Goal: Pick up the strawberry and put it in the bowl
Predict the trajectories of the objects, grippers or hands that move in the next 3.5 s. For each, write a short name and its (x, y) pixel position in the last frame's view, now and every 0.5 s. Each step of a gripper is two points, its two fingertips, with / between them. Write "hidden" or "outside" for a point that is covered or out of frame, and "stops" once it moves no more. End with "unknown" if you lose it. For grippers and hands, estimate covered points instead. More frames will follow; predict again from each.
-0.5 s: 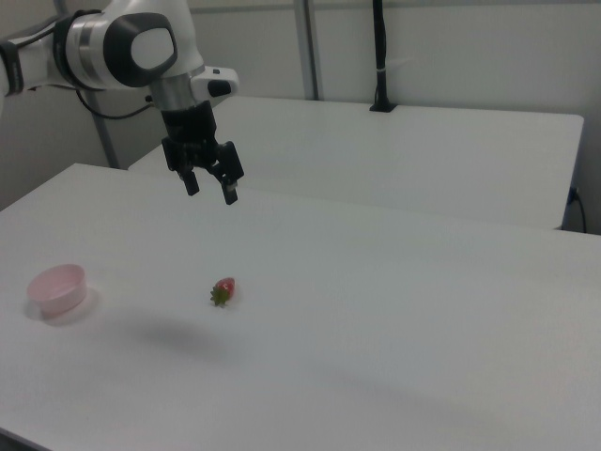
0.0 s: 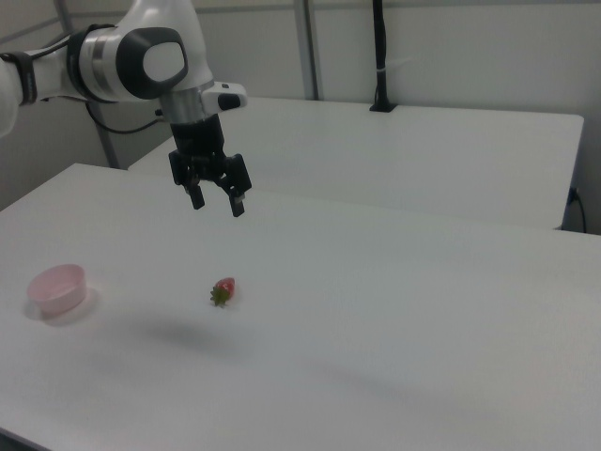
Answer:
red strawberry: (223, 291) (221, 291) (220, 291) (216, 285) (188, 270) (100, 258) (60, 264) (65, 287)
gripper: (239, 214)/(203, 208) (242, 243)/(206, 239) (240, 280)/(205, 279) (233, 292)/(217, 292) (208, 257)/(191, 257) (107, 241)/(91, 240) (83, 255)/(51, 255) (132, 216)/(99, 216)

